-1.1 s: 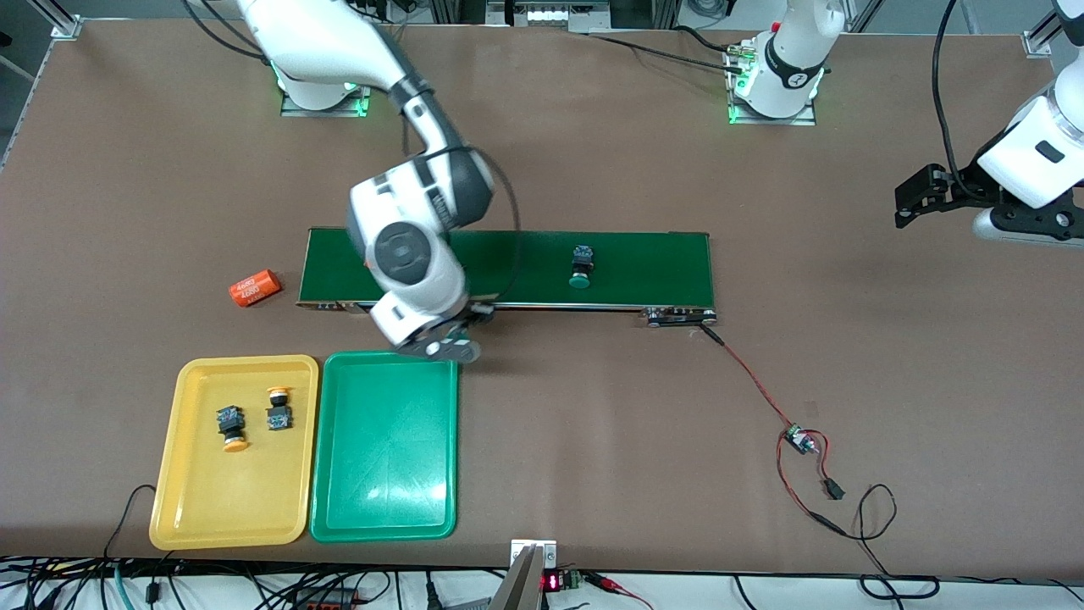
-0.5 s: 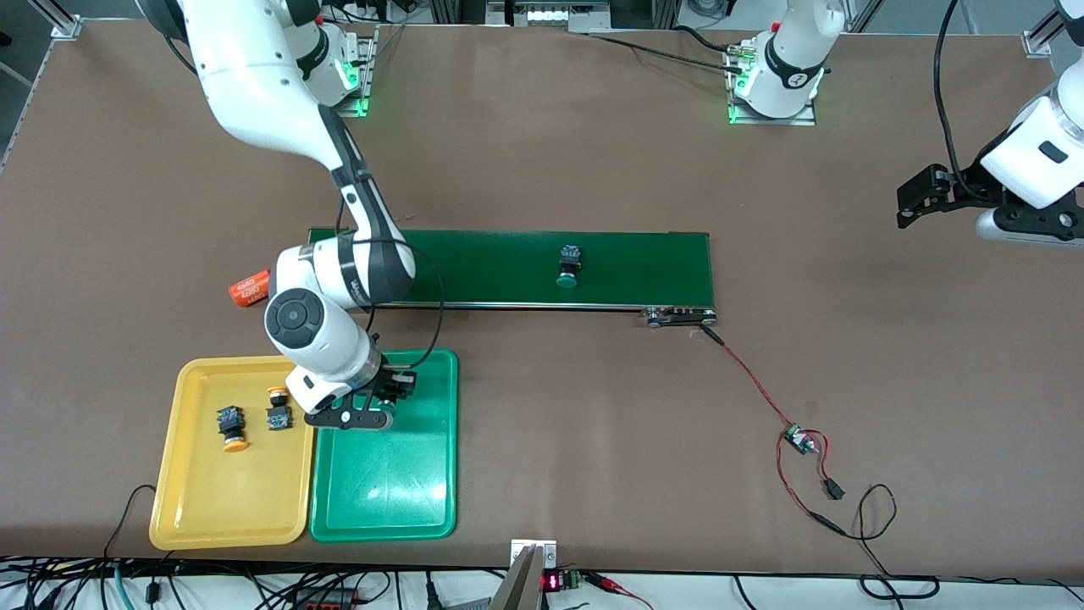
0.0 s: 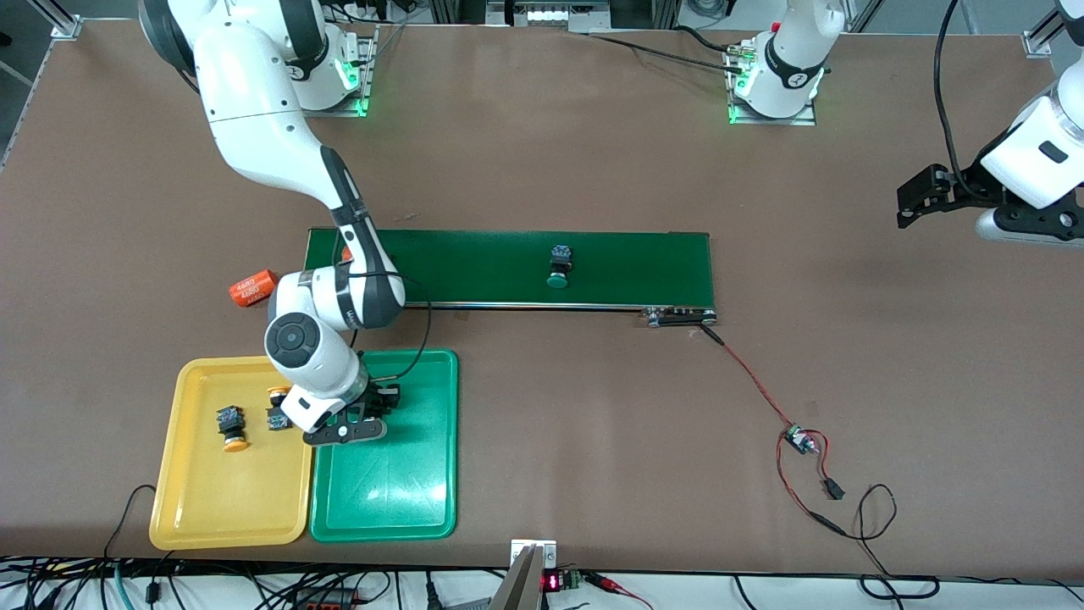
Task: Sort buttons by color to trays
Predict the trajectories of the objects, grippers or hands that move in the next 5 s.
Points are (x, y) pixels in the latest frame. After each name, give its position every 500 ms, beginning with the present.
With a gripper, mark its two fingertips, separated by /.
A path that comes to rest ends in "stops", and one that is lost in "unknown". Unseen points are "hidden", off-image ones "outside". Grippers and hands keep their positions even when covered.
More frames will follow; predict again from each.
green push button: (559, 266) (550, 266) (539, 266) hidden hidden hidden hidden hidden hidden hidden (398, 415)
orange cylinder: (364, 259) (355, 259) (345, 259) (335, 259) (325, 259) (312, 261) (299, 262) (285, 251) (282, 232) (289, 223) hidden
robot's right gripper: (364, 412)/(385, 410) (349, 411)/(392, 402) (423, 334)/(473, 332) (467, 278)/(516, 275) (487, 263)/(533, 264) (491, 267)/(526, 269) (487, 283)/(506, 285) (424, 353)/(445, 357) (414, 405)/(434, 406) (380, 422)/(404, 423) (357, 384)/(410, 384)

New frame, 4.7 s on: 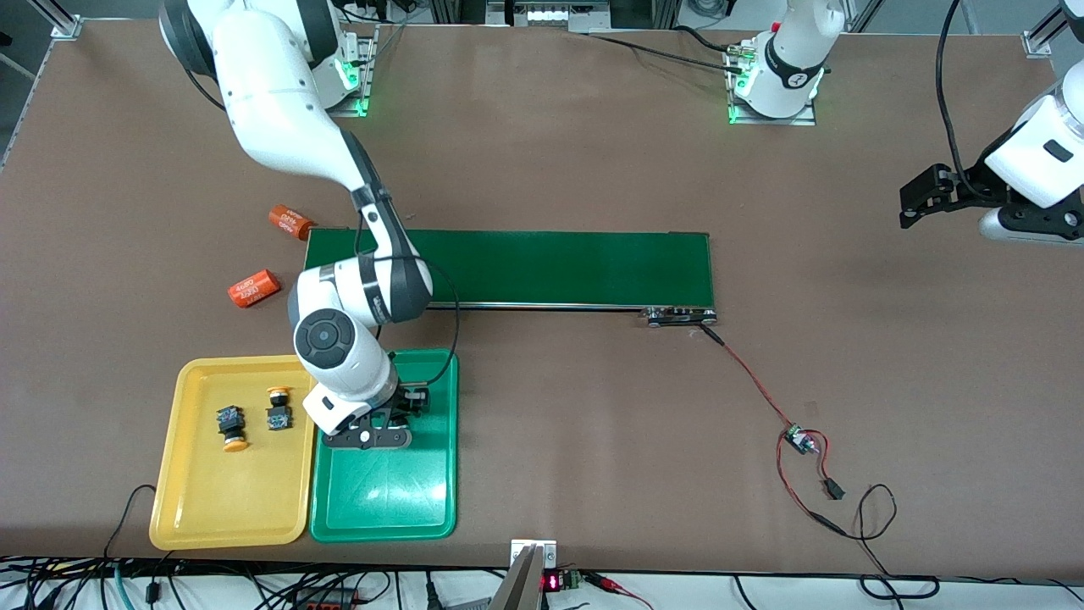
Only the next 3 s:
orange cylinder: (291, 222) hidden (281, 236) stops
robot's right gripper: (379, 412)/(414, 412) (340, 368)/(395, 369) (252, 332)/(316, 337) (154, 302)/(220, 309) (75, 275)/(138, 278) (59, 225)/(127, 226) (70, 188)/(136, 189)

